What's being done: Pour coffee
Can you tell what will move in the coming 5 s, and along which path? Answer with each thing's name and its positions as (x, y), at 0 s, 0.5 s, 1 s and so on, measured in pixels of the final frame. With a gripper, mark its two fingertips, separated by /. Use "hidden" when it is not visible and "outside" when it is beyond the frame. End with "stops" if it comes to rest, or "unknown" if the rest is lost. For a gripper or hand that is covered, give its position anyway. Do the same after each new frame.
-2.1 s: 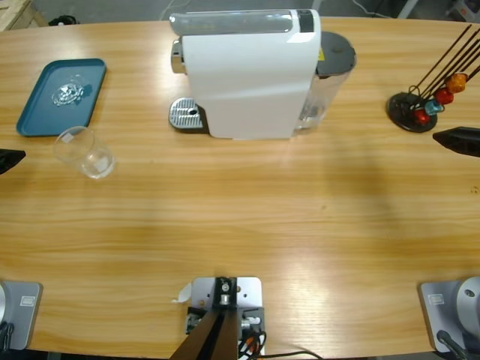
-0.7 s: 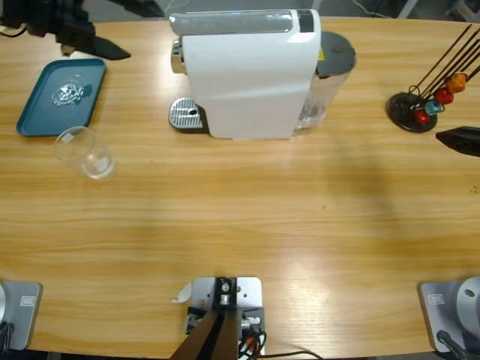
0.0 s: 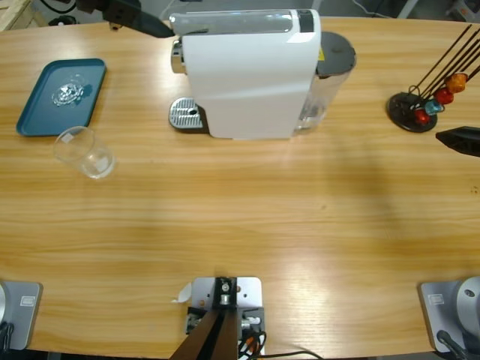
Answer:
silver coffee machine lever: (231, 22) (231, 22) (232, 22) (233, 22) (249, 12) (271, 5) (287, 4) stops
left gripper: (175, 34)/(202, 0) (178, 32)/(197, 9) (180, 29)/(186, 17) (181, 23)/(181, 15) outside outside outside (129, 127)/(101, 81) (127, 124)/(98, 78) stops
right gripper: (436, 136)/(437, 133) (436, 136)/(437, 133) (436, 136)/(437, 133) (436, 136)/(437, 133) (436, 136)/(437, 133) (453, 120)/(455, 117) (474, 94)/(478, 91) (461, 80)/(472, 71) (439, 86)/(456, 76) (438, 86)/(455, 76) (445, 86)/(456, 78)

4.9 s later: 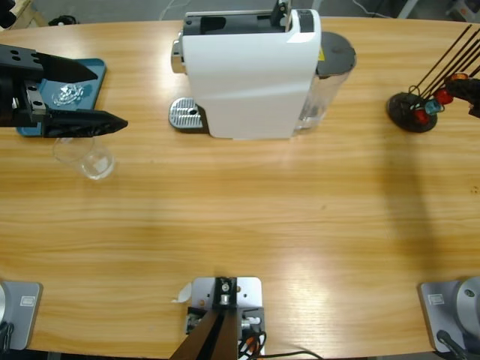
orange coffee capsule: (456, 83) (458, 80) hidden hidden hidden hidden (185, 1) (191, 4) (199, 9) hidden hidden
left gripper: (127, 123)/(98, 77) (128, 123)/(98, 77) (129, 123)/(99, 77) (130, 123)/(100, 77) (130, 127)/(100, 81) (120, 138)/(91, 90) (95, 156)/(68, 104) (85, 164)/(60, 112) stops
right gripper: (445, 86)/(455, 78) (447, 85)/(457, 76) outside outside outside outside (191, 4)/(188, 0) (196, 12)/(195, 3) (204, 23)/(204, 7) (206, 27)/(207, 13) (207, 32)/(210, 19)

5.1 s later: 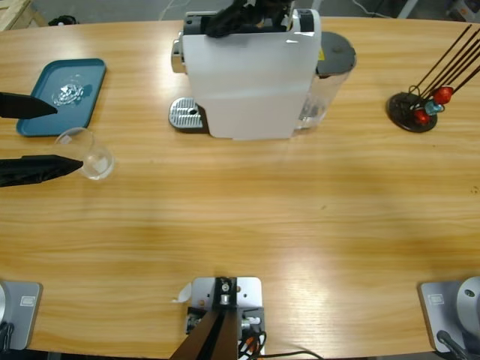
silver coffee machine lever: (290, 4) (290, 4) (290, 4) (283, 4) (266, 5) (248, 11) (229, 19) (231, 22) stops
left gripper: (83, 163)/(58, 111) (81, 161)/(54, 111) (79, 159)/(51, 113) (78, 162)/(51, 116) (76, 170)/(50, 124) (75, 174)/(48, 128) (74, 177)/(48, 131) (72, 171)/(42, 128) (62, 166)/(21, 139) (79, 164)/(41, 137) (95, 162)/(61, 135)
right gripper: (208, 33)/(211, 20) (179, 43)/(177, 27) outside outside outside outside (185, 15)/(185, 7) (181, 2)/(178, 0) (245, 29)/(244, 18) (246, 37)/(247, 28) (247, 46)/(250, 38)

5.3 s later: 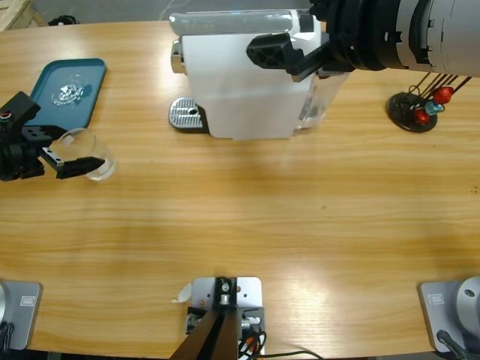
clear plastic cup: (85, 154) (93, 151) (101, 148) (131, 119) (162, 96) (177, 94) stops
left gripper: (105, 160)/(73, 134) (110, 157)/(81, 130) (115, 154)/(88, 126) (143, 126)/(122, 96) (173, 103)/(156, 70) (188, 101)/(170, 67) (174, 106)/(153, 71) (134, 113)/(107, 81) (95, 120)/(61, 91) (85, 151)/(49, 135) (86, 167)/(50, 150)
right gripper: (247, 52)/(251, 44) (253, 63)/(281, 35) (259, 74)/(311, 26) (304, 65)/(365, 16) (337, 61)/(400, 14) (336, 69)/(398, 22) (336, 73)/(397, 25) outside outside outside outside

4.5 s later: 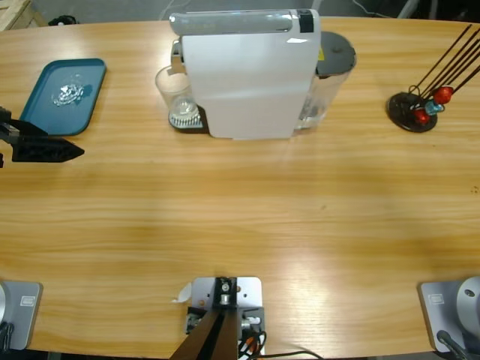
left gripper: (85, 151)/(49, 135) (86, 167)/(50, 150) (89, 168)/(53, 151) (89, 168)/(53, 151) (93, 164)/(58, 146) (101, 164)/(69, 140) (103, 164)/(72, 138) (117, 157)/(88, 125) (133, 147)/(108, 109) (135, 147)/(111, 109) (137, 148)/(113, 110)
right gripper: outside outside (303, 7)/(303, 3) outside outside (326, 131)/(357, 103) (331, 155)/(366, 118) (351, 167)/(386, 125) (373, 175)/(409, 129) stops

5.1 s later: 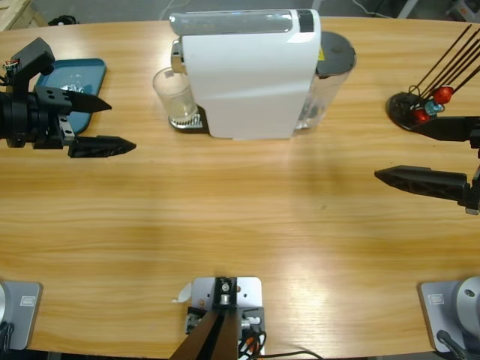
left gripper: (137, 146)/(113, 108) (137, 142)/(112, 105) (138, 139)/(113, 104) (139, 130)/(113, 99) (150, 118)/(127, 83) (161, 107)/(140, 71) (172, 102)/(153, 67) (180, 101)/(161, 68) (183, 102)/(165, 71) (186, 102)/(168, 73) (187, 103)/(170, 74)
right gripper: (374, 173)/(409, 128) (374, 173)/(409, 128) (373, 173)/(408, 128) (371, 173)/(406, 129) (363, 176)/(399, 133) (357, 176)/(393, 135) (352, 174)/(388, 134) (349, 170)/(385, 131) (348, 165)/(385, 127) (348, 159)/(385, 122) (347, 156)/(385, 119)

